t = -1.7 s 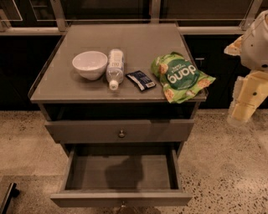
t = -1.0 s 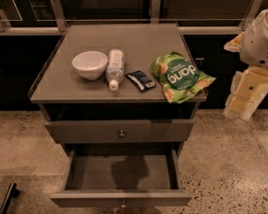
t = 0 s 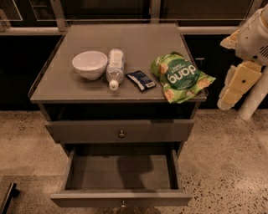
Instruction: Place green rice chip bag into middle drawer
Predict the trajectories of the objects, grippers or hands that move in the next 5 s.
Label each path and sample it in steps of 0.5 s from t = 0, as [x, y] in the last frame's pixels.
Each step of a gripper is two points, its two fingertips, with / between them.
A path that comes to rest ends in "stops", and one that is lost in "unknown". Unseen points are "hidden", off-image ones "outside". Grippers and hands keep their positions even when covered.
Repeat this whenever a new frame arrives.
green rice chip bag: [181, 77] [181, 77] [181, 77] [181, 77] [181, 77] [181, 77] [181, 77] [181, 77] [181, 76] [182, 77] [191, 78]
robot gripper: [221, 43]/[222, 107] [218, 41]/[217, 97] [214, 39]/[213, 88] [209, 40]/[206, 83] [198, 50]/[196, 86] [191, 58]/[188, 87] [190, 62]/[183, 82] [189, 64]/[183, 80] [189, 64]/[182, 80] [190, 65]/[183, 80] [196, 65]/[189, 79]

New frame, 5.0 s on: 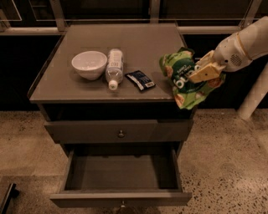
green rice chip bag: [191, 78] [186, 94] [183, 105] [179, 120] [173, 146] [170, 159] [165, 166] [162, 168] [158, 168] [159, 168] [161, 169]
robot gripper: [196, 65]/[189, 79] [191, 80]/[185, 93] [188, 92]/[182, 104] [184, 107]/[178, 118] [177, 133]/[172, 142] [175, 147]/[170, 154] [171, 154]/[167, 161] [168, 156]/[164, 163] [164, 158]/[160, 164] [163, 159]/[159, 164] [164, 161]/[160, 166]

